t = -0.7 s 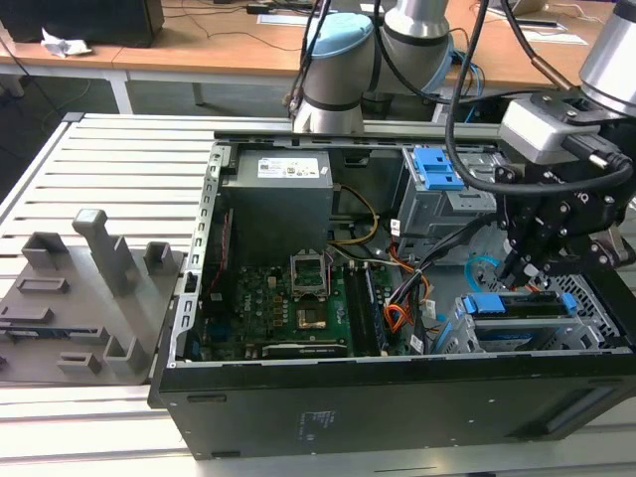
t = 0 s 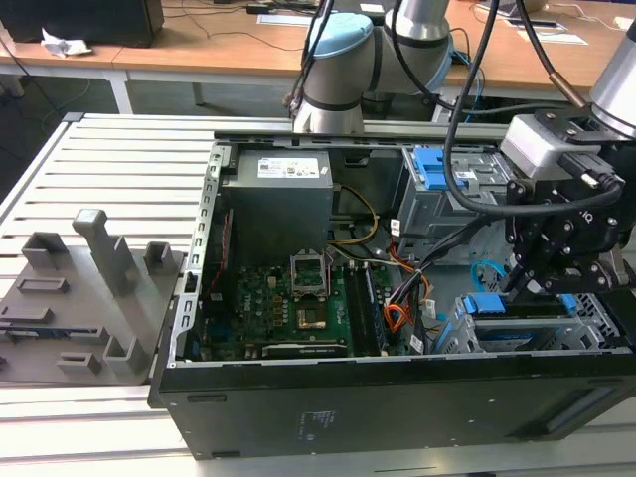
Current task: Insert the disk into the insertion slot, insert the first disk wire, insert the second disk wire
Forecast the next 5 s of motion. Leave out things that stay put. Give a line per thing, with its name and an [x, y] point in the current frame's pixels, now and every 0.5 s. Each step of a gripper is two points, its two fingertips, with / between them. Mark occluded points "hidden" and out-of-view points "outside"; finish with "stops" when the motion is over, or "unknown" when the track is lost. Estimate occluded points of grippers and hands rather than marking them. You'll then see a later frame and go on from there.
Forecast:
gripper: [515, 290]/[519, 296] [516, 290]/[520, 295] [519, 287]/[522, 292] [521, 287]/[524, 293] [523, 290]/[526, 296] [522, 293]/[525, 298] [522, 293]/[525, 299] [523, 286]/[530, 297] [537, 267]/[538, 268] [539, 262]/[539, 262] [528, 262]/[528, 263]

